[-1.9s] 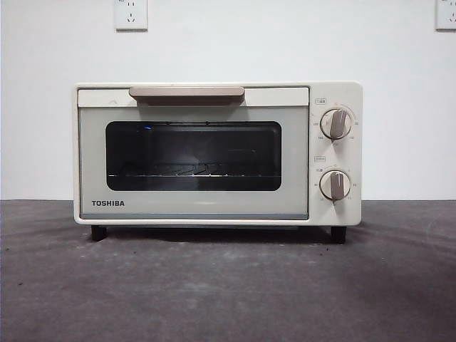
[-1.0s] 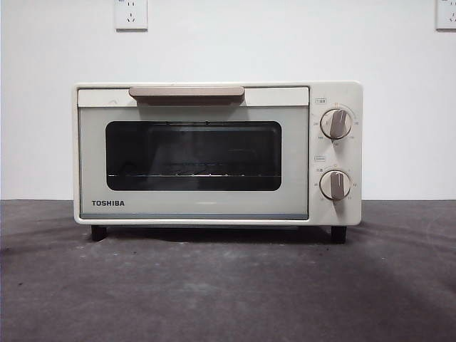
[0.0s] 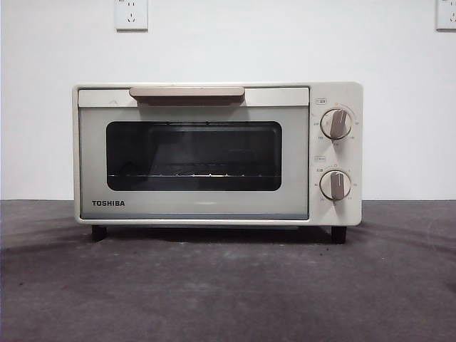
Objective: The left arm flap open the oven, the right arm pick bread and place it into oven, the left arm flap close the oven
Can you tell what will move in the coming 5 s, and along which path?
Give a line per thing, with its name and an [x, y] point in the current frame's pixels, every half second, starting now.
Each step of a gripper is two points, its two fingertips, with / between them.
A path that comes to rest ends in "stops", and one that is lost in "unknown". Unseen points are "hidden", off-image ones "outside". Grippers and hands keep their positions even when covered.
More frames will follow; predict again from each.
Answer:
left gripper: outside outside outside outside outside outside outside [93, 6]/[89, 11] [176, 63]/[172, 68] [179, 81]/[174, 85] [178, 88]/[173, 92]

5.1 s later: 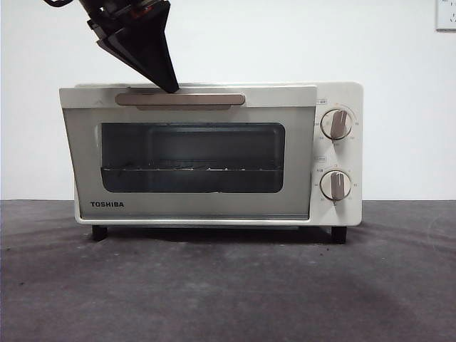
oven door with glass window and brown handle: [190, 152] [184, 160] [178, 183] [178, 236] stops
golden bread loaf: hidden hidden hidden hidden [380, 52] [241, 103] [206, 141] [220, 138] [233, 146] [232, 150] [217, 160]
left gripper: [178, 89]/[173, 93] [168, 115]/[162, 121] [147, 167]/[141, 174] [150, 200]/[142, 206] [83, 43]/[73, 53] outside outside outside outside outside outside
right gripper: outside outside outside outside [343, 36]/[388, 54] [235, 78]/[258, 103] [210, 121]/[226, 141] [219, 122]/[236, 141] [212, 119]/[248, 152] [203, 111]/[247, 160] [193, 108]/[241, 162]

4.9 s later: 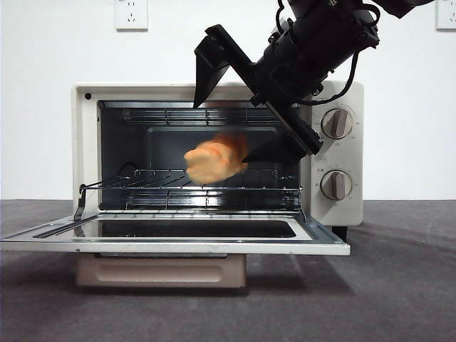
oven door with glass window and brown handle: [178, 239] [178, 239] [178, 239] [178, 239] [178, 239] [178, 239] [178, 239] [178, 239] [179, 233] [179, 202] [186, 161]
golden bread loaf: [217, 159] [222, 164] [222, 164] [222, 164] [222, 164] [222, 164] [222, 164] [222, 164] [223, 163] [224, 156] [225, 150]
left gripper: outside outside outside outside [61, 138]/[52, 146] outside outside outside outside outside [60, 169]/[56, 174]
right gripper: [194, 108]/[242, 162] [188, 105]/[239, 163] [214, 43]/[281, 105] [319, 1]/[390, 34] outside outside outside outside outside outside outside

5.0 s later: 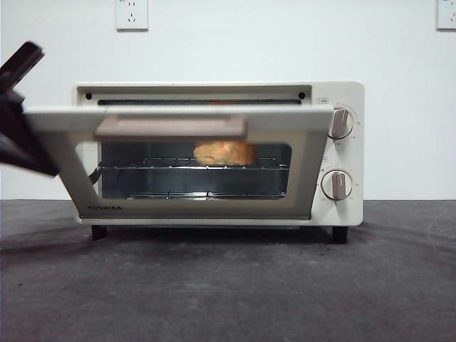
oven door with glass window and brown handle: [185, 162] [192, 152] stops
left gripper: [58, 171]/[55, 176] [89, 122]/[86, 127] [97, 82]/[94, 86] [70, 45]/[66, 51] [54, 23]/[50, 31] outside outside outside outside outside outside

